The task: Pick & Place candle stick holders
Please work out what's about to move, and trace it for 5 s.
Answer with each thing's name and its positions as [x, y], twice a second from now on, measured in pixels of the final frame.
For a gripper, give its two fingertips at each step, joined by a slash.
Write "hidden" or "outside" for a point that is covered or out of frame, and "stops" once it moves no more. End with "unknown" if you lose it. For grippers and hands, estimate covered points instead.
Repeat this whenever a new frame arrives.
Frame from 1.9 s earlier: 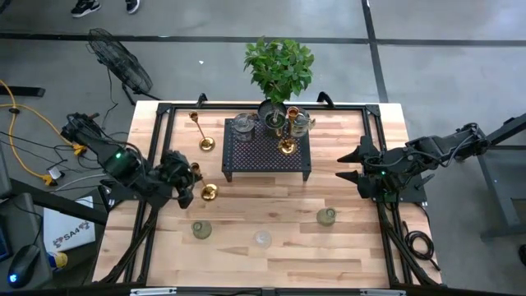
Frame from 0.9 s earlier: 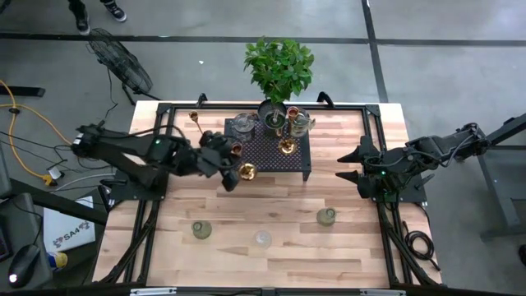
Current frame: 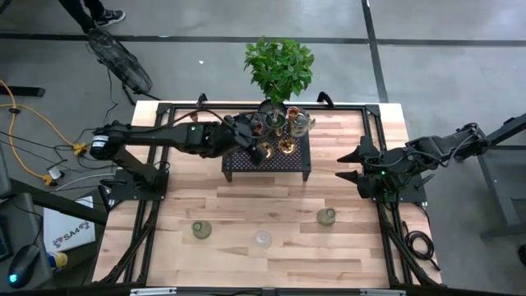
robot's left gripper: [260, 134]/[261, 135] [259, 129]/[259, 129] [259, 128]/[259, 129] [259, 129]/[260, 130] [260, 130]/[261, 132] [258, 125]/[263, 131] [255, 128]/[262, 136] [238, 128]/[246, 136] [208, 135]/[217, 140] [199, 139]/[208, 143] [196, 135]/[205, 139]

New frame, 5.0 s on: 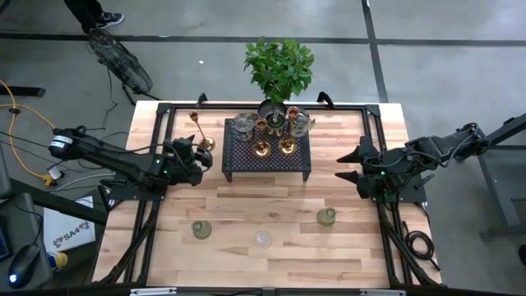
robot's left gripper: [196, 135]/[205, 139] [193, 134]/[202, 136] [190, 133]/[200, 136] [190, 133]/[200, 136] [194, 136]/[204, 139] [198, 133]/[208, 136] [195, 126]/[205, 128] [198, 124]/[206, 125] [201, 125]/[202, 125] stops

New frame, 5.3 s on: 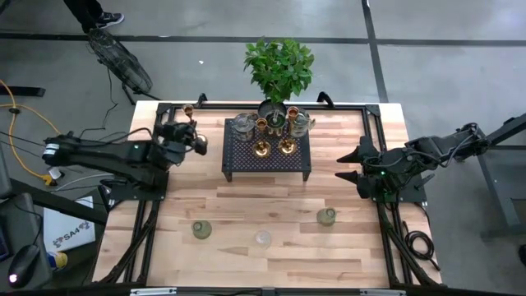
tall gold candlestick holder: [196, 129] [201, 136] [216, 134] [230, 132] stops
robot's left gripper: [195, 120]/[195, 121] [202, 127]/[202, 127] [227, 128]/[228, 129] [234, 124]/[234, 124] [235, 121]/[236, 121] [235, 120]/[236, 120] [236, 120]/[236, 120] [238, 121]/[238, 121] [238, 122]/[239, 123] [236, 119]/[242, 125] [230, 119]/[241, 130]

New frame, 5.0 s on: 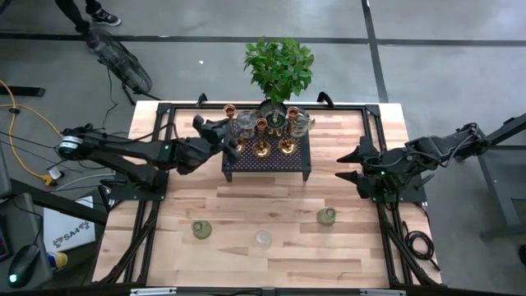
robot's left gripper: [230, 119]/[241, 130] [225, 132]/[236, 144] [211, 166]/[217, 181] [204, 184]/[207, 199] [198, 193]/[201, 208] [194, 204]/[195, 219] [188, 215]/[186, 230] [191, 221]/[189, 235] [198, 221]/[195, 235] [204, 223]/[200, 237] [204, 225]/[202, 234]

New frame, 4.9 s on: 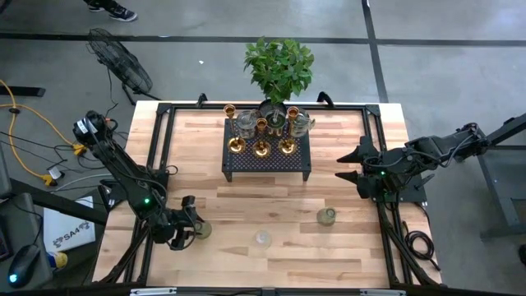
green glass candle holder: [201, 229] [201, 229] [208, 219] [221, 193] [233, 170] [243, 160] [243, 157] stops
robot's left gripper: [204, 224]/[202, 235] [205, 224]/[203, 232] [210, 214]/[211, 222] [228, 192]/[230, 199] [234, 158]/[239, 164] [243, 148]/[248, 153] stops

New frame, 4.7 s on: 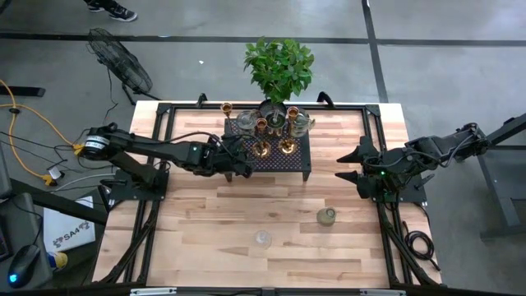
robot's left gripper: [241, 147]/[247, 151] [240, 146]/[247, 152] [242, 144]/[251, 153] [240, 142]/[250, 150] [240, 142]/[250, 152] [240, 159]/[249, 171] [232, 190]/[237, 204] [238, 218]/[239, 232] [246, 236]/[246, 250] [254, 234]/[255, 248] [258, 230]/[259, 244]

